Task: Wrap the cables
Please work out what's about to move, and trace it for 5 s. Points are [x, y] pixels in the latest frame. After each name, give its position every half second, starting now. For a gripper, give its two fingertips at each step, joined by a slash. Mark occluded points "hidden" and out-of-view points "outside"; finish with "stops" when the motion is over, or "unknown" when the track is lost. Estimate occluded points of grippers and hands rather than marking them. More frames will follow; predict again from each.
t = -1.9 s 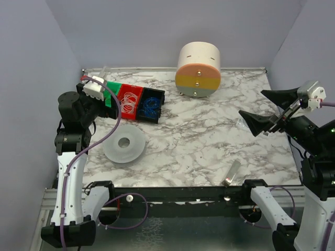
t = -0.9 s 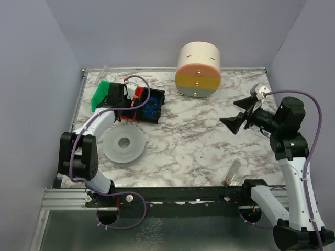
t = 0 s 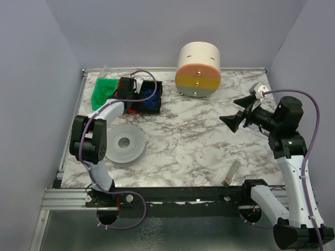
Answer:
robot's left gripper: [124, 102]/[135, 106] [127, 77]/[142, 84] [138, 75]/[150, 82] [143, 72]/[153, 76] [145, 75]/[153, 78] [147, 76]/[151, 77] [148, 78]/[148, 78] [139, 63]/[139, 63] [118, 69]/[118, 69] [84, 72]/[84, 72] [90, 77]/[90, 77]
robot's right gripper: [220, 116]/[234, 101] [220, 115]/[233, 101] [219, 116]/[231, 103] [218, 116]/[231, 103] [218, 116]/[230, 103] [218, 117]/[230, 104] [218, 117]/[230, 104] [215, 118]/[226, 105] [176, 96]/[185, 81] [151, 102]/[158, 87] [144, 105]/[151, 91]

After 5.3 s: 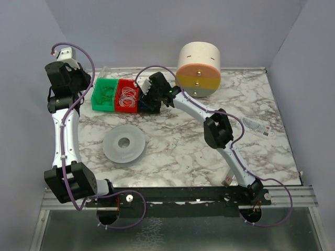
thin blue cable: [149, 99] [149, 99] [149, 96] [149, 93] [158, 99] [175, 129] [170, 120] [179, 121] [180, 120] stops
robot's left gripper: [89, 76]/[89, 76] [90, 75]/[90, 75] [88, 63]/[88, 63] [65, 33]/[65, 33] [13, 25]/[13, 25] outside [29, 52]/[29, 52] [59, 80]/[59, 80] [77, 91]/[77, 91] [98, 79]/[98, 79] [134, 57]/[134, 57]
robot's right gripper: [146, 105]/[150, 96] [147, 102]/[148, 100] [150, 94]/[150, 94] [181, 54]/[181, 54] [238, 50]/[238, 50] [309, 41]/[309, 41] [275, 60]/[276, 60] [272, 88]/[273, 88] [275, 101]/[287, 102] [233, 91]/[245, 82] [193, 102]/[198, 90]

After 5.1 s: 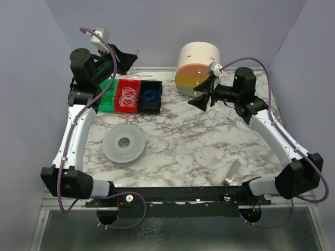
thin blue cable: [181, 118] [185, 118] [190, 118] stops
robot's left gripper: [136, 55]/[136, 55] [170, 76]/[170, 76] [177, 86]/[177, 86] [180, 90]/[180, 90] [180, 91]/[180, 91] [175, 86]/[185, 97] [161, 71]/[176, 87] [172, 90]/[181, 105] [180, 95]/[188, 109] [184, 98]/[187, 104] [185, 99]/[188, 105]
robot's right gripper: [189, 101]/[194, 89] [182, 81]/[187, 78] [180, 82]/[182, 86] [180, 83]/[180, 86] [180, 85]/[180, 87] [180, 87]/[180, 87] [186, 92]/[186, 92] [191, 109]/[191, 109] [189, 105]/[189, 105] [190, 102]/[190, 102] [191, 102]/[191, 102]

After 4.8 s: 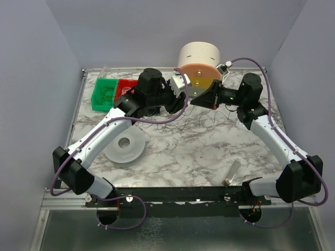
robot's left gripper: [184, 99]/[188, 105] [187, 101]/[187, 101] [186, 104]/[186, 104] [188, 107]/[188, 107] [178, 96]/[187, 113] [132, 95]/[148, 108] [134, 126]/[143, 144] [133, 141]/[139, 159] [127, 142]/[133, 159] [123, 143]/[130, 159] [124, 147]/[126, 152]
robot's right gripper: [191, 102]/[191, 102] [191, 102]/[191, 102] [192, 101]/[192, 101] [193, 100]/[193, 100] [194, 98]/[194, 98] [200, 95]/[200, 95] [203, 93]/[203, 93] [210, 92]/[210, 92] [216, 91]/[216, 91] [218, 91]/[218, 91] [219, 91]/[219, 91]

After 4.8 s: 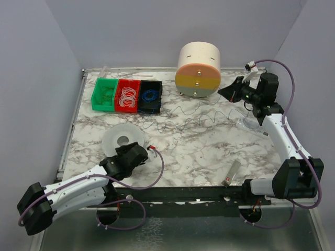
grey plastic spool: [123, 142] [126, 136] [145, 137] [154, 136] [155, 133] [156, 131] [157, 129] [158, 127] [159, 125] [160, 123] [162, 121]
thin blue cable: [195, 115] [195, 115] [195, 115] [195, 115] [197, 116] [199, 117] [200, 117] [202, 118] [204, 119] [206, 119] [208, 120]
robot's left gripper: [123, 147]/[127, 156] [128, 142]/[130, 147] [143, 133]/[143, 133] [155, 131]/[155, 131] [162, 138]/[162, 138] [161, 126]/[163, 134] [157, 103]/[164, 123] [163, 113]/[167, 133] [167, 119]/[170, 136] [170, 126]/[171, 129] [166, 130]/[166, 130]
robot's right gripper: [219, 91]/[219, 91] [219, 91]/[219, 91] [217, 89]/[217, 89] [215, 93]/[215, 93] [211, 102]/[211, 102] [207, 111]/[207, 111] [200, 116]/[200, 116] [191, 117]/[191, 117] [190, 122]/[190, 122] [191, 122]/[191, 122] [193, 118]/[193, 118]

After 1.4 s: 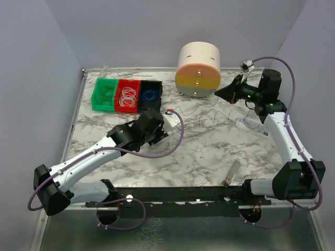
grey plastic spool: [153, 136] [155, 134] [156, 132] [157, 130] [158, 128] [159, 126] [160, 124] [161, 121] [162, 119] [164, 117] [165, 115]
thin blue cable: [195, 115] [197, 116] [198, 116] [200, 117] [202, 118] [204, 119] [205, 119] [207, 120] [209, 121] [211, 121] [213, 122]
robot's left gripper: [154, 131]/[154, 131] [160, 137]/[160, 137] [163, 132]/[164, 135] [158, 106]/[165, 125] [160, 110]/[165, 130] [167, 118]/[170, 136] [170, 125]/[171, 130] [167, 130]/[167, 130] [162, 112]/[162, 112] [161, 93]/[161, 93] [160, 88]/[160, 88]
robot's right gripper: [216, 92]/[216, 92] [212, 100]/[212, 100] [207, 110]/[207, 110] [202, 115]/[202, 115] [192, 117]/[192, 117] [190, 121]/[190, 121] [191, 122]/[191, 122] [192, 119]/[192, 119] [196, 110]/[196, 110] [203, 103]/[203, 103] [284, 64]/[284, 64]

